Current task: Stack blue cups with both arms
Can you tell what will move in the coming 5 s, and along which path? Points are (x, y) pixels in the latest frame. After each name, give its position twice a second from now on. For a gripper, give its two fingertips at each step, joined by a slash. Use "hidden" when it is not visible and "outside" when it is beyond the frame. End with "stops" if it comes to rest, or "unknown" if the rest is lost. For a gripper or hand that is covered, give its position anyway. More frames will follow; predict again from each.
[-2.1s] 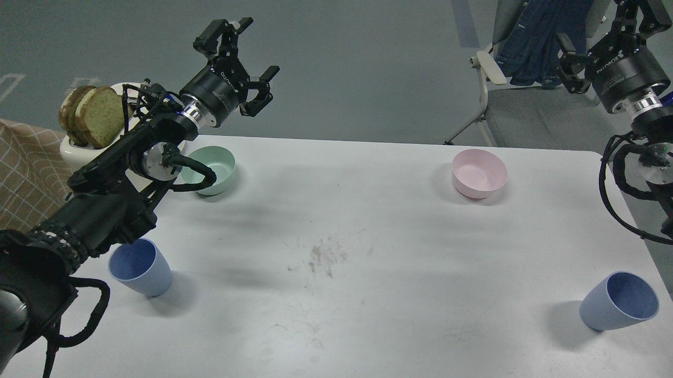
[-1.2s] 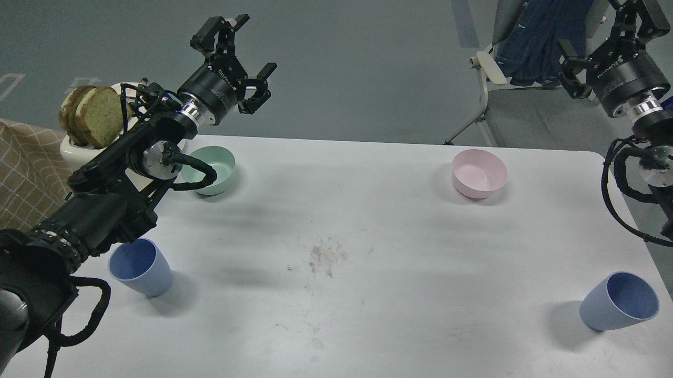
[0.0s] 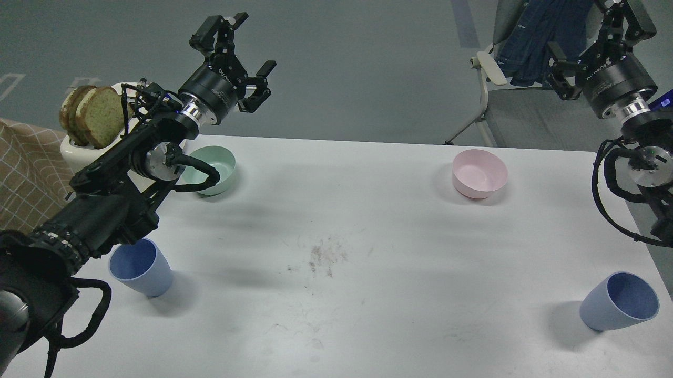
blue cup: (141, 267) (141, 267) (141, 267) (141, 267) (141, 267) (141, 267) (141, 267) (141, 267) (141, 267) (154, 255) (205, 200)
robot's left gripper: (244, 17)/(272, 61) (255, 18)/(282, 62) (255, 12)/(282, 58) (260, 15)/(285, 60) (263, 20)/(258, 55) (155, 199)/(125, 179) (132, 239)/(101, 225) (137, 243)/(109, 233) (139, 249)/(124, 244) (132, 253)/(132, 253) (168, 188)/(168, 188)
robot's right gripper: outside/(552, 42) outside/(551, 44) (589, 1)/(546, 46) (584, 1)/(542, 45) outside/(540, 42) (572, 2)/(532, 47) (572, 3)/(532, 48) (574, 3)/(534, 48) (574, 9)/(534, 53) (574, 10)/(534, 55) outside/(541, 27)

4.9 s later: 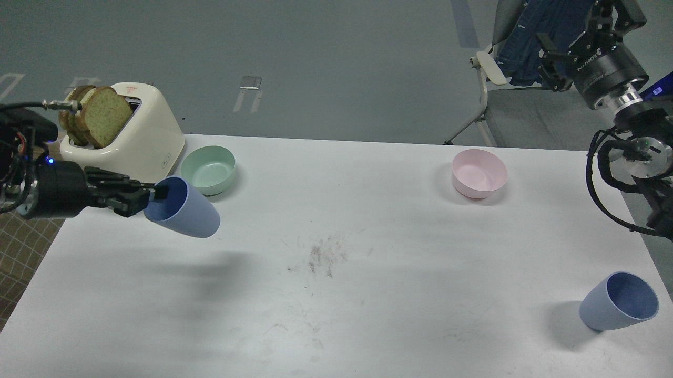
blue cup: (183, 207) (321, 165) (368, 224) (372, 245) (362, 260) stops
robot's left gripper: (154, 208)/(154, 208) (301, 143)/(301, 143) (361, 210)/(361, 210) (373, 226)/(373, 226) (362, 241)/(362, 240) (368, 261)/(357, 220) (422, 94)/(390, 77) (330, 45)/(309, 68) (348, 62)/(328, 87) (349, 68)/(329, 91) (348, 71)/(328, 95)
robot's right gripper: outside/(539, 40) outside outside outside outside outside outside (631, 115)/(656, 134) outside (658, 289)/outside (624, 297)/(638, 298)

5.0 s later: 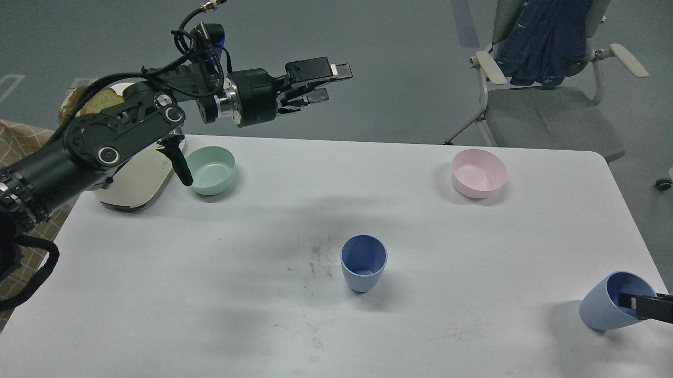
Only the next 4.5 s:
blue cup: (616, 300) (609, 277) (541, 169) (415, 184) (388, 221) (378, 233) (369, 243) (363, 249) stops
robot's left gripper: (348, 71)/(328, 95) (348, 72)/(328, 95) (350, 74)/(329, 97) (346, 74)/(326, 96) (345, 73)/(325, 96) (343, 72)/(322, 95) (341, 71)/(320, 94) (340, 70)/(319, 94) (328, 45)/(312, 76) (274, 15)/(286, 61)
robot's right gripper: (624, 298)/(636, 299) (620, 286)/(620, 286) (553, 160)/(553, 160) (419, 173)/(419, 173) (393, 211)/(393, 211) (378, 226)/(378, 226) (385, 235)/(391, 222) (377, 237)/(391, 212) (385, 77)/(418, 78) outside/(514, 42)

